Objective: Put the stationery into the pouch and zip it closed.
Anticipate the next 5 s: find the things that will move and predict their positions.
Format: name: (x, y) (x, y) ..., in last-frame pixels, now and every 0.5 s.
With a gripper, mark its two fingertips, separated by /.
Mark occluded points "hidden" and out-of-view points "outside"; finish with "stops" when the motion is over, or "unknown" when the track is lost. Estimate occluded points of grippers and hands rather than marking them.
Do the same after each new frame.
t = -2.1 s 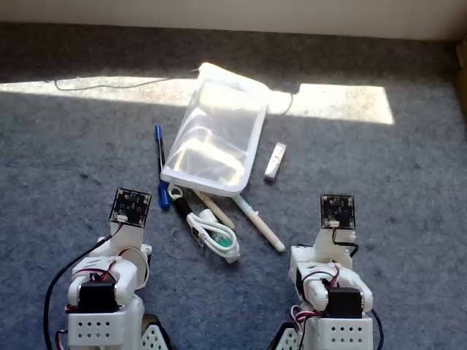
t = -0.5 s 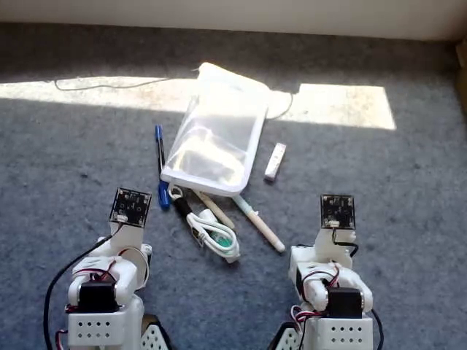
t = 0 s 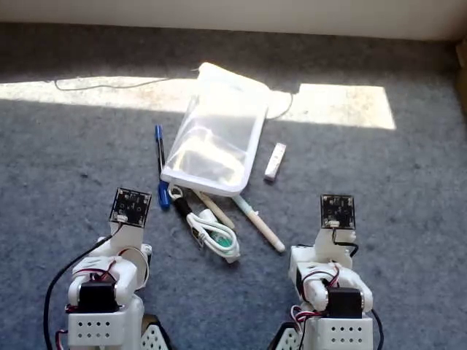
left gripper: (130, 239)/(137, 241) (130, 239)/(137, 241) (122, 239)/(129, 240) (109, 239)/(116, 239) stops
right gripper: (308, 246)/(315, 246) (308, 246)/(315, 246) (313, 232)/(321, 232) (303, 209)/(310, 208) (265, 203)/(275, 199) (229, 204)/(244, 195) (194, 206)/(214, 192) (175, 210)/(198, 195) (175, 214)/(196, 199) (178, 212)/(192, 201) (182, 205)/(191, 198)

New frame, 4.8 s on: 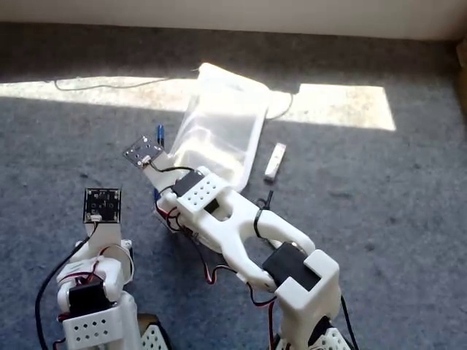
translucent white zipper pouch: (217, 131) (220, 129) (224, 131) (230, 137) (231, 140) (230, 142) (224, 144) (219, 146) (214, 147) stops
coiled white cable zipper pull: (208, 227) (211, 218) (215, 211) (222, 209) (225, 209) (226, 209) (231, 212) (235, 214) (253, 207) (278, 196) (287, 196)
left gripper: (108, 239)/(115, 239) (104, 234)/(113, 234) (107, 225)/(127, 226) (118, 212)/(167, 216) (130, 190)/(179, 194) (141, 182)/(188, 188) (147, 179)/(178, 184) (152, 176)/(168, 180) (155, 174)/(162, 177) (154, 175)/(160, 178) (153, 176)/(167, 181)
right gripper: (180, 209)/(189, 202) (185, 198)/(194, 191) (191, 190)/(200, 184) (200, 188)/(208, 182) (204, 187)/(212, 182) (204, 188)/(212, 184) (207, 191)/(215, 187) (210, 195)/(218, 190) (226, 191)/(235, 185) (250, 184)/(259, 176) (259, 186)/(269, 177)

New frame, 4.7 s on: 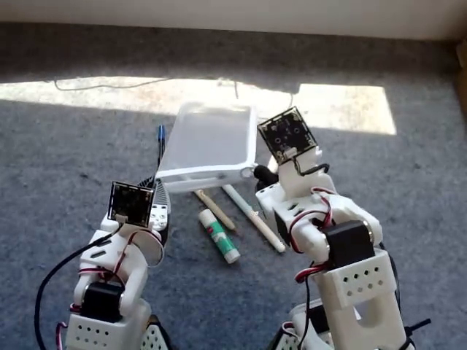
translucent white zipper pouch: (211, 146) (215, 148) (219, 150) (217, 154) (198, 162) (185, 157) (150, 146) (109, 152) (86, 164) (77, 175) (62, 176)
coiled white cable zipper pull: (287, 192) (287, 198) (287, 205) (289, 205) (291, 208) (234, 224) (208, 212) (181, 196) (163, 188) (155, 190) (142, 187)
left gripper: (154, 176)/(160, 179) (152, 176)/(172, 183) (149, 177)/(184, 187) (151, 176)/(171, 187) (143, 171)/(150, 176) (128, 164)/(135, 170) (92, 157)/(100, 163) (50, 164)/(57, 166) (27, 175)/(35, 175) (22, 187)/(29, 187) (12, 194)/(20, 193)
right gripper: (259, 182)/(268, 173) (259, 188)/(269, 179) (260, 195)/(270, 185) (260, 196)/(272, 187) (260, 196)/(271, 189) (268, 190)/(301, 183) (278, 171)/(310, 164) (272, 156)/(303, 149) (254, 154)/(284, 145) (228, 158)/(260, 149) (218, 153)/(248, 144)

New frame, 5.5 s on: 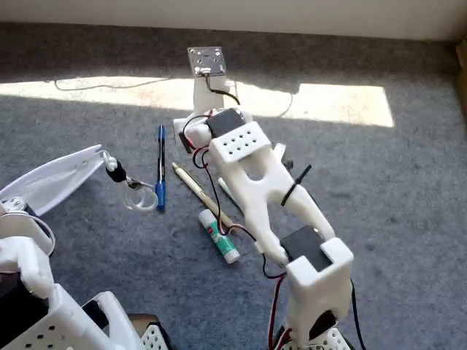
translucent white zipper pouch: (51, 179) (51, 179) (51, 179) (51, 179) (51, 179) (57, 178) (75, 172) (101, 163) (120, 158) (127, 160) (134, 161)
coiled white cable zipper pull: (133, 187) (133, 187) (133, 187) (133, 187) (134, 187) (140, 187) (159, 187) (185, 185) (201, 184) (203, 187) (205, 190)
blue and black pen: (161, 168) (161, 168) (161, 170) (161, 172) (161, 174) (166, 179) (185, 164) (213, 150) (241, 154) (268, 175) (295, 196)
left gripper: (2, 201)/(9, 199) (2, 201)/(9, 199) (2, 201)/(9, 199) (2, 201)/(9, 199) (2, 201)/(9, 199) (8, 197)/(15, 196) (23, 187)/(30, 186) (42, 175)/(50, 174) (58, 168)/(66, 167) (66, 167)/(75, 166) (75, 165)/(83, 165)
right gripper: (188, 151)/(216, 141) (156, 158)/(182, 149) (156, 160)/(178, 152) (156, 163)/(173, 156) (155, 165)/(169, 160) (158, 159)/(166, 157) (178, 142)/(186, 140) (208, 126)/(215, 125) (235, 129)/(243, 128) (262, 151)/(270, 150) (289, 172)/(297, 172)

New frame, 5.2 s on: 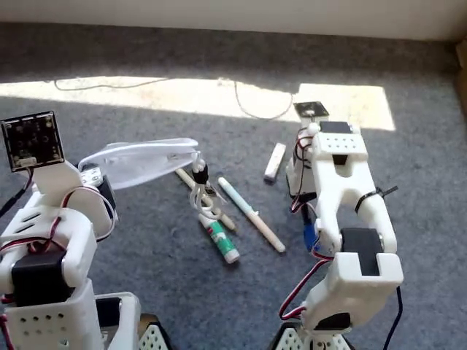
translucent white zipper pouch: (136, 162) (136, 162) (136, 162) (136, 162) (136, 162) (136, 162) (136, 158) (135, 148) (137, 136) (140, 131) (142, 132)
coiled white cable zipper pull: (206, 191) (206, 191) (206, 190) (206, 190) (206, 190) (206, 190) (205, 187) (204, 177) (203, 165) hidden hidden
blue and black pen: (306, 204) (303, 216) (302, 223) (303, 219) (304, 209) (294, 200) (262, 179) (219, 147) (176, 125) (140, 111) (132, 117)
left gripper: (79, 165)/(87, 164) (79, 165)/(87, 164) (79, 165)/(87, 164) (79, 165)/(87, 164) (79, 165)/(87, 164) (79, 165)/(87, 164) (77, 162)/(85, 162) (76, 150)/(84, 151) (80, 133)/(87, 132) (82, 125)/(89, 124) (82, 125)/(90, 123)
right gripper: (300, 181)/(308, 181) (299, 192)/(307, 192) (298, 199)/(306, 199) (299, 195)/(307, 195) (299, 183)/(307, 182) (288, 172)/(297, 170) (254, 154)/(266, 150) (210, 133)/(227, 126) (168, 115)/(189, 106) (131, 103)/(150, 94) (121, 112)/(136, 103)

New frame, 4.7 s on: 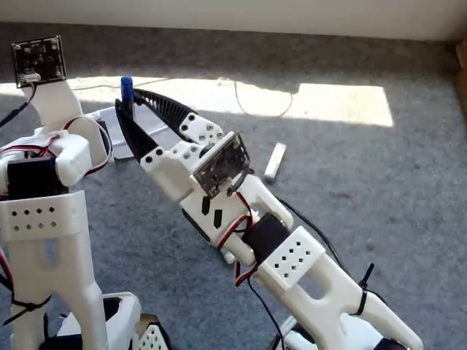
blue and black pen: (128, 108) (135, 122) hidden hidden hidden hidden hidden hidden hidden hidden hidden
right gripper: (117, 100)/(134, 90) (124, 120)/(138, 111) (129, 131)/(150, 112) (172, 124)/(199, 107) (234, 123)/(264, 116) (258, 138)/(289, 137) (262, 148)/(292, 148) (265, 154)/(293, 155) (266, 157)/(293, 159) (268, 158)/(289, 161) (269, 159)/(285, 162)

